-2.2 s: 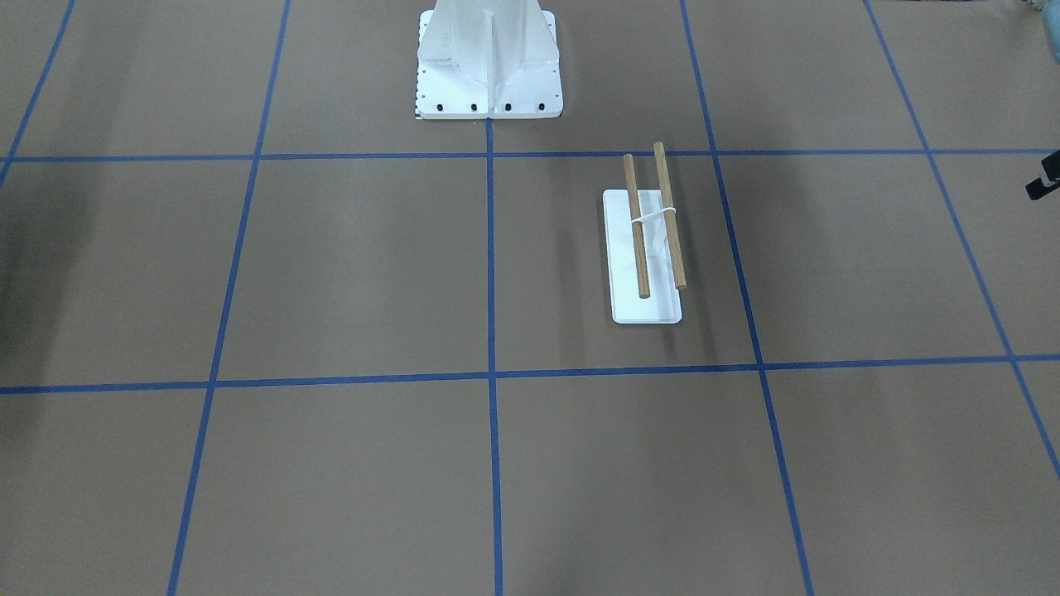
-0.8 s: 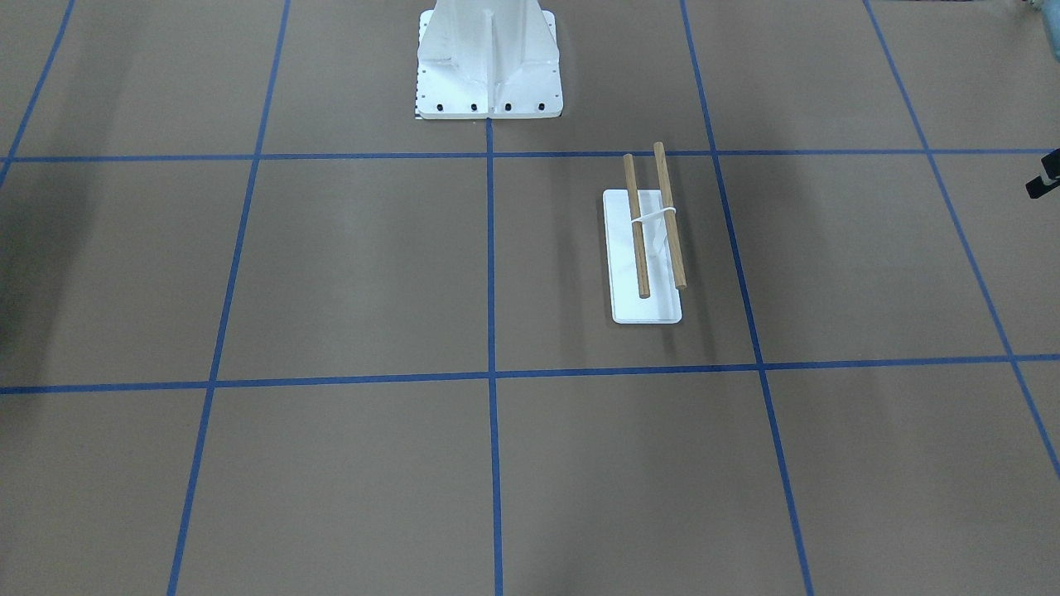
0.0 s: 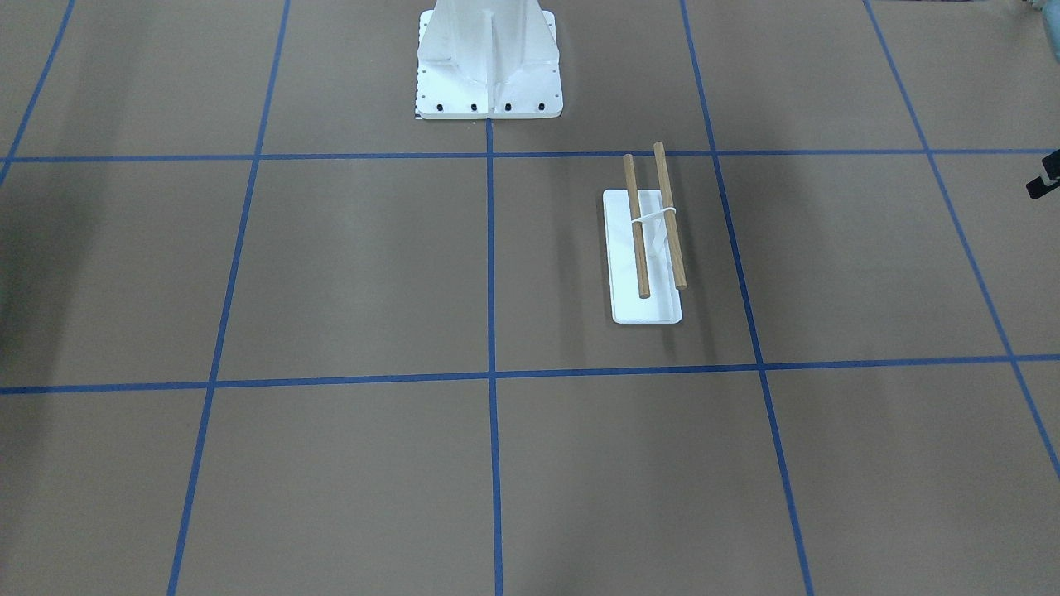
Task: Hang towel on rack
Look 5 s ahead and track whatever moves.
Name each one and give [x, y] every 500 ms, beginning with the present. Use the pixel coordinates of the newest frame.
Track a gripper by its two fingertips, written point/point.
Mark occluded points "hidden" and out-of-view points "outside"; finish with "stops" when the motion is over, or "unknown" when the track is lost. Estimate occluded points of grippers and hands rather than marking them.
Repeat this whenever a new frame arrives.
grey towel with blue underside: hidden hidden hidden [117, 273] [240, 263] [321, 254] [401, 245] [454, 246] [487, 253] [519, 260] [530, 257]
robot's left gripper: outside/[1031, 194] outside/[1031, 196] outside/[1033, 209] outside/[1015, 262] [944, 271]/[916, 277] [783, 229]/[778, 255] [675, 184]/[665, 210] [611, 171]/[604, 202] [587, 169]/[583, 204] stops
robot's right gripper: outside outside outside [44, 235]/[44, 233] [214, 222]/[214, 221] [319, 208]/[319, 206] [391, 197]/[391, 195] [448, 198]/[448, 196] [495, 210]/[495, 209] [512, 208]/[512, 207] [528, 201]/[528, 200]

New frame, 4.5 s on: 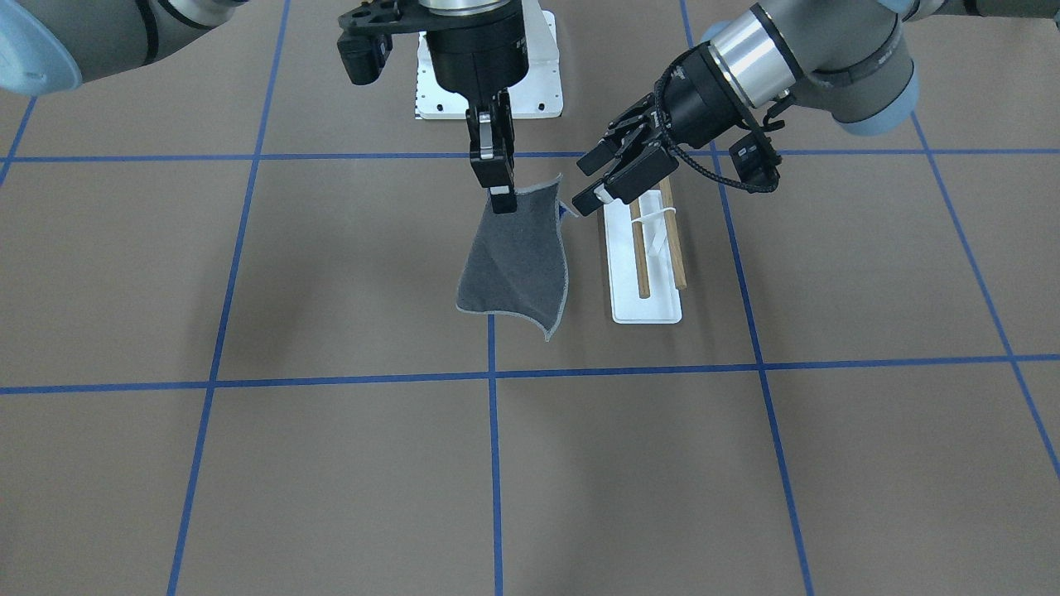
grey towel with blue underside: [518, 260] [529, 257] [540, 255] [541, 254] [537, 255] [542, 246] [552, 231] [552, 215] [556, 202] [588, 202] [617, 208]
robot's left gripper: [583, 168]/[579, 204] [583, 170]/[580, 206] [579, 174]/[577, 210] [567, 178]/[567, 206] [565, 192]/[565, 194] [566, 190]/[566, 191] [567, 188]/[567, 188] [554, 156]/[554, 156] [574, 145]/[574, 144] [610, 144]/[609, 144] [647, 154]/[646, 154]
robot's right gripper: [511, 208]/[511, 207] [527, 201]/[527, 200] [534, 197]/[534, 196] [534, 196]/[534, 195] [531, 198]/[531, 197] [527, 199]/[527, 196] [474, 189]/[475, 158] [368, 162]/[360, 130] [296, 191]/[257, 164] [223, 213]/[156, 193] [121, 212]/[39, 202]

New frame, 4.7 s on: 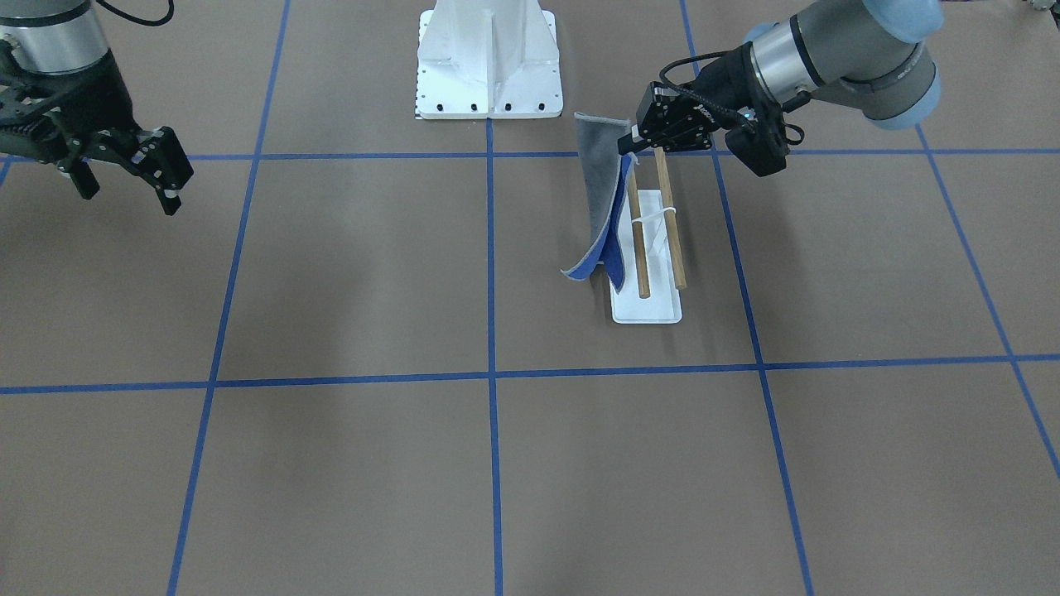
grey towel with blue underside: [603, 202] [630, 214] [658, 226] [667, 232] [669, 238] [654, 247] [646, 252] stops
robot's left gripper: [624, 148]/[623, 148] [678, 165]/[678, 164] [719, 200]/[718, 199] [730, 218]/[729, 218] [739, 223]/[738, 223] [761, 229]/[738, 223] [820, 266]/[786, 257] [1006, 309]/[953, 302] outside outside/[1035, 218] outside/[1027, 211]
robot's right gripper: [175, 212]/[98, 197] [101, 216]/[17, 206] [92, 218]/[7, 208] [85, 219]/[0, 208] [82, 218]/outside [78, 218]/outside [54, 221]/outside outside outside outside outside

